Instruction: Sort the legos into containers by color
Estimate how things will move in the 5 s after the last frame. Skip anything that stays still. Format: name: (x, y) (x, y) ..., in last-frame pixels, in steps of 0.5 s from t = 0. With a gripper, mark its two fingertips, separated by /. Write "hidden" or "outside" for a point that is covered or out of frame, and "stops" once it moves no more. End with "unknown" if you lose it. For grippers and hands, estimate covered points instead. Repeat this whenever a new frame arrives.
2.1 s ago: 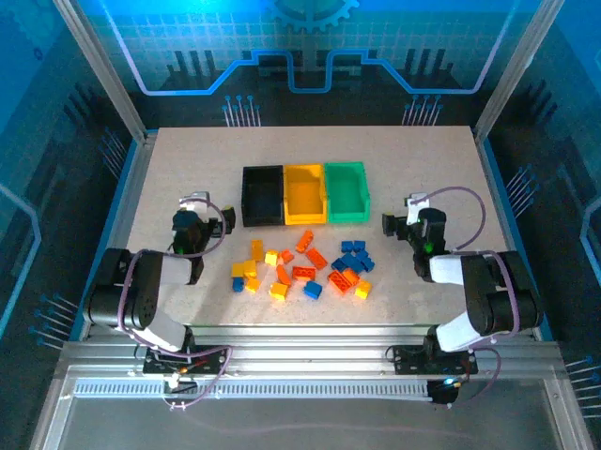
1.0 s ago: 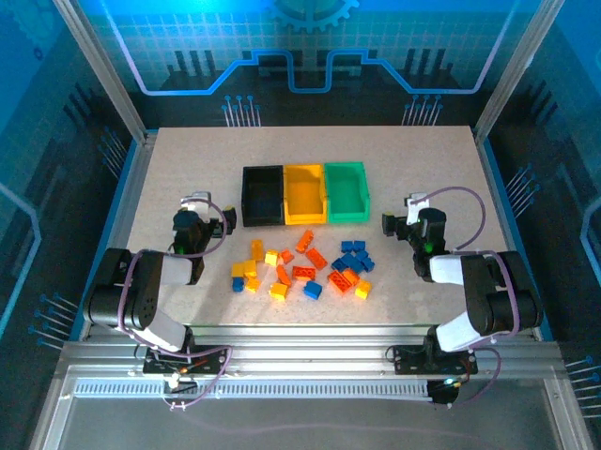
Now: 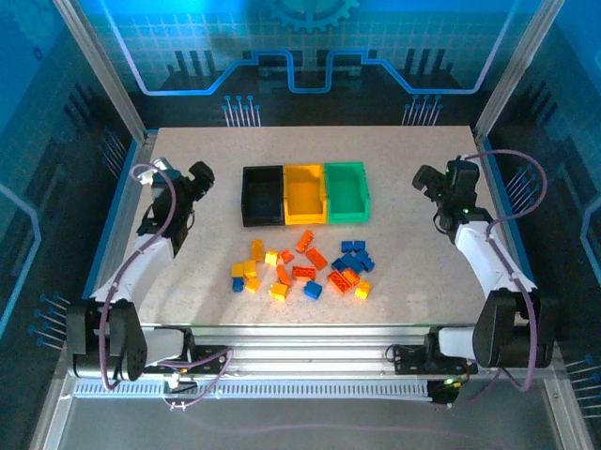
robot's left gripper: (177, 189)/(200, 168) (200, 198)/(219, 176) (225, 236)/(246, 220) (227, 247)/(247, 230) (227, 257)/(247, 240) (226, 258)/(247, 240) (226, 259)/(246, 242) (226, 260)/(246, 243) (226, 262)/(247, 244) stops
robot's right gripper: (425, 174)/(455, 191) (377, 214)/(403, 222) (365, 271)/(389, 271) (364, 208)/(386, 211) (363, 189)/(376, 191) (364, 194)/(368, 195) (367, 204)/(370, 204) (357, 201)/(376, 201) (359, 257)/(380, 257) (355, 287)/(376, 285) (354, 288)/(372, 287)

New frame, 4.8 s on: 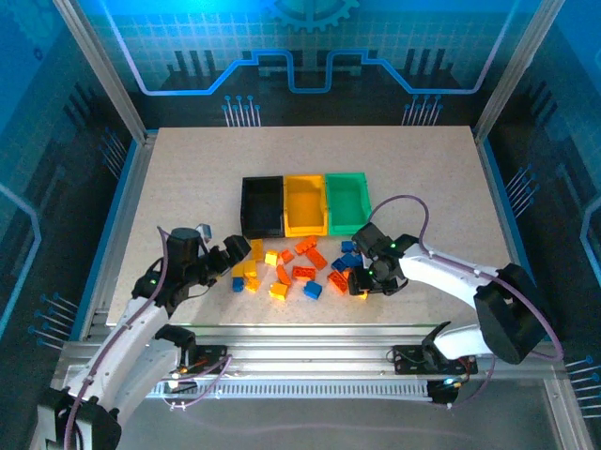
yellow lego brick: (362, 289) (364, 278) (358, 236) (349, 195) (351, 202) hidden (351, 202) stops
robot's left gripper: (227, 264)/(248, 247) (228, 265)/(248, 247) (226, 267)/(247, 249) (222, 270)/(244, 251) (224, 272)/(246, 260) (260, 280)/(290, 286) (267, 284)/(288, 291) (275, 277)/(289, 281) (339, 198)/(353, 200) (342, 193)/(365, 193) (321, 202)/(353, 202)
robot's right gripper: (355, 290)/(372, 288) (357, 286)/(367, 285) (353, 212)/(364, 212) (341, 192)/(356, 193) (341, 186)/(359, 187) (349, 211)/(368, 212) (359, 205)/(378, 208) (366, 206)/(385, 209) (375, 224)/(394, 229) (376, 229)/(395, 233) (376, 236)/(396, 241)

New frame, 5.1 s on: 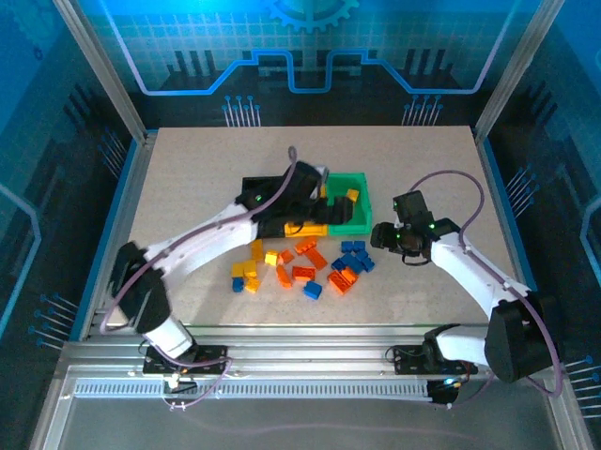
blue lego brick: (313, 290) hidden hidden hidden hidden hidden (298, 210) stops
orange lego brick: (284, 276) hidden hidden (281, 275) (281, 275) (281, 275) (281, 275) (281, 275) (280, 275) (277, 262) (270, 229)
robot's left gripper: (316, 210)/(348, 210) (299, 281)/(327, 291) (301, 283)/(321, 292) (306, 273)/(321, 278) (307, 201)/(321, 200) (300, 193)/(324, 191) (280, 239)/(302, 234) (270, 271)/(289, 265) (273, 278)/(283, 275) (266, 253)/(272, 251) (263, 204)/(269, 201)

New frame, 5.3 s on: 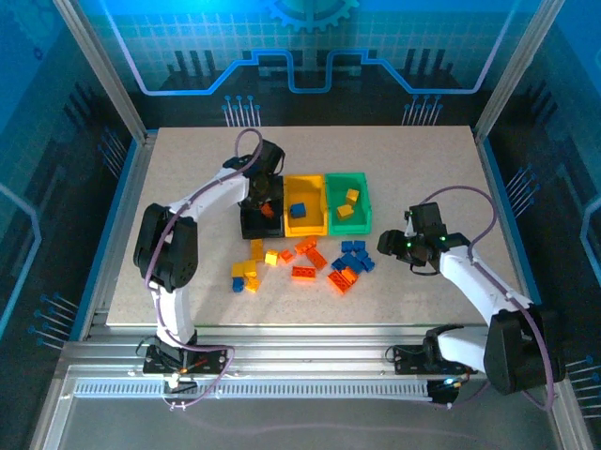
orange lego brick: (303, 274) (303, 274) (303, 274) (303, 274) hidden hidden hidden hidden (255, 219) stops
robot's left gripper: (255, 200)/(272, 194) (267, 186)/(298, 174) (238, 248)/(269, 238) (219, 262)/(250, 249) (217, 262)/(247, 248) (214, 264)/(244, 250) (209, 270)/(240, 257) (215, 280)/(243, 269) (228, 288)/(246, 283) (232, 283)/(242, 281) (233, 285)/(240, 283)
robot's right gripper: (383, 245)/(400, 251) (373, 253)/(391, 257) (304, 270)/(319, 260) (286, 274)/(300, 263) (297, 289)/(308, 277) (297, 277)/(304, 270) (258, 211)/(266, 206) (250, 197)/(266, 191) (262, 194)/(279, 188) (272, 205)/(289, 199) (289, 208)/(306, 203)

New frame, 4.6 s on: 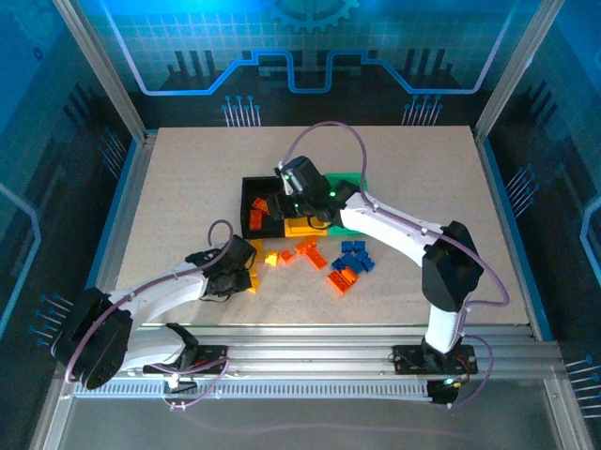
blue lego brick: (367, 264) (367, 264) (367, 264) hidden hidden hidden hidden hidden hidden hidden (296, 202)
robot's left gripper: (233, 283)/(241, 281) (236, 278)/(243, 277) (307, 203)/(314, 202) (312, 195)/(323, 194) (304, 193)/(336, 188) (271, 249)/(303, 243) (252, 259)/(284, 251) (241, 257)/(273, 247) (232, 261)/(264, 250) (224, 272)/(256, 261) (225, 281)/(255, 271)
robot's right gripper: (273, 205)/(290, 199) (298, 211)/(315, 207) (349, 226)/(366, 226) (361, 248)/(379, 247) (357, 265)/(376, 264) (360, 264)/(377, 264) (363, 262)/(374, 261) (370, 263)/(378, 263) (368, 244)/(375, 244) (298, 205)/(305, 203) (289, 189)/(307, 186)

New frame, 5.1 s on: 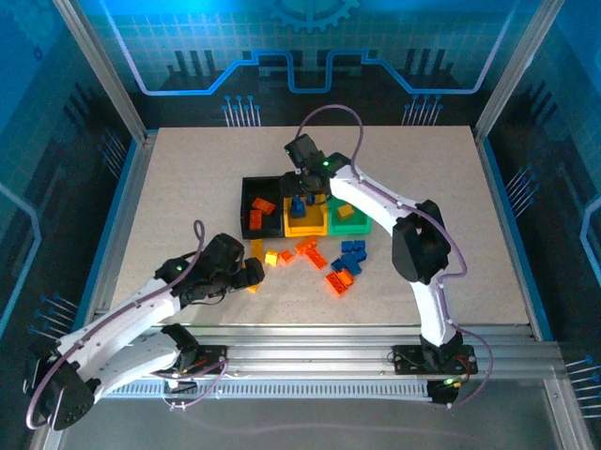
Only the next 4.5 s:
yellow lego brick: (252, 285) hidden hidden hidden hidden hidden (357, 215) stops
robot's left gripper: (228, 282)/(257, 272) (241, 295)/(268, 295) (242, 284)/(264, 284) (251, 283)/(263, 284) (269, 272)/(279, 273) (333, 217)/(342, 218) (345, 193)/(372, 195) (317, 206)/(350, 206) (253, 265)/(286, 262) (246, 270)/(279, 265)
robot's right gripper: (289, 188)/(307, 186) (308, 200)/(326, 198) (316, 202)/(334, 201) (322, 203)/(340, 203) (342, 204)/(361, 205) (374, 213)/(392, 217) (374, 226)/(393, 229) (359, 245)/(378, 246) (353, 252)/(372, 252) (353, 252)/(371, 252)

